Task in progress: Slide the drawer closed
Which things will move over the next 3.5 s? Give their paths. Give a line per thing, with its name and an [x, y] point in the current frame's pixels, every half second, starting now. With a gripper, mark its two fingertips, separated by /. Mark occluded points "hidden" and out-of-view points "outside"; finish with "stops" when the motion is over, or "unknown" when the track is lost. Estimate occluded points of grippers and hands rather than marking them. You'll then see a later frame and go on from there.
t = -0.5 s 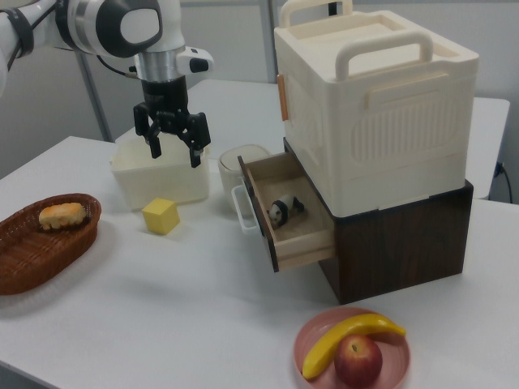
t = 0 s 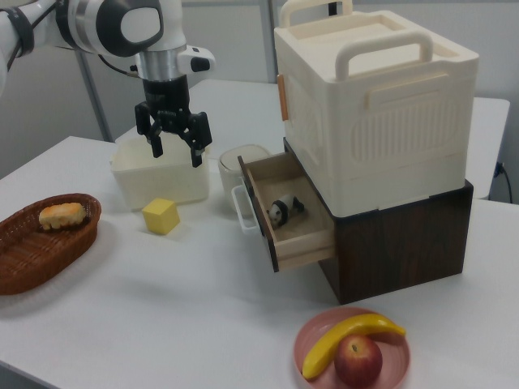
wooden drawer with white handle: [298, 206] [298, 206] [298, 206] [303, 205] [313, 203] [324, 201] [338, 198] [350, 195]
toy panda: [285, 210] [285, 210] [285, 210] [289, 209] [299, 207] [306, 206] hidden hidden
gripper: [196, 165]/[160, 157] [193, 168]/[164, 161] [180, 174]/[177, 173] [189, 208]/[188, 207] [227, 219]/[227, 219] [266, 215]/[266, 215] [292, 212]/[292, 212] [259, 205]/[257, 203]

